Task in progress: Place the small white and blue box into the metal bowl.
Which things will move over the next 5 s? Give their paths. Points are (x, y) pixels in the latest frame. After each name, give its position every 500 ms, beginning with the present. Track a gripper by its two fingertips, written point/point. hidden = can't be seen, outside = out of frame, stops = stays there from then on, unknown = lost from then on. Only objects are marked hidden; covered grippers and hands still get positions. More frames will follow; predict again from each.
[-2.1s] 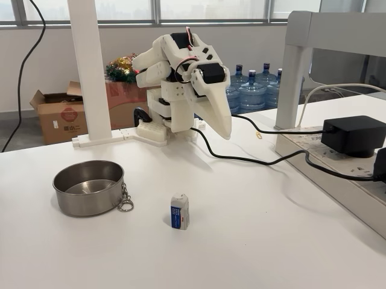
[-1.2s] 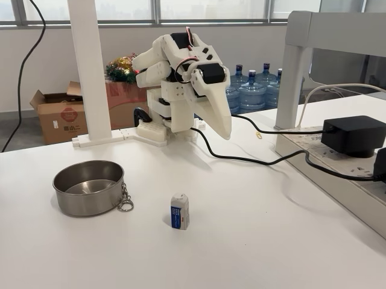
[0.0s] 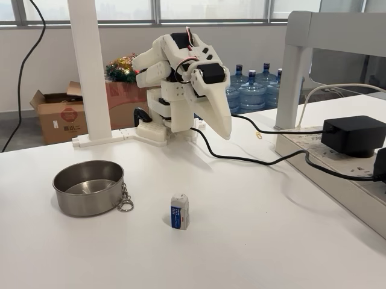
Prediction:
gripper: (230, 140)/(230, 140) (230, 140)/(230, 140) (230, 140)/(230, 140) (226, 140)/(226, 139) (215, 136)/(214, 136) (194, 139)/(159, 140) (197, 161)/(154, 162) (196, 187)/(155, 189) (199, 199)/(156, 201) (195, 212)/(150, 215) (191, 221)/(145, 223)

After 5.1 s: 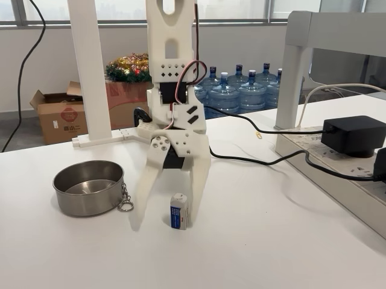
small white and blue box: (179, 212) (179, 212) (179, 210) (176, 207) (143, 173) (121, 173) (102, 183) stops
gripper: (191, 224)/(145, 226) (192, 225)/(146, 227) (193, 225)/(176, 226) (185, 225)/(177, 225) (152, 188)/(145, 188) (88, 162)/(81, 161) (84, 155)/(74, 152) (131, 138)/(128, 137) (259, 98)/(259, 98) (259, 120)/(259, 119) (234, 138)/(235, 138)

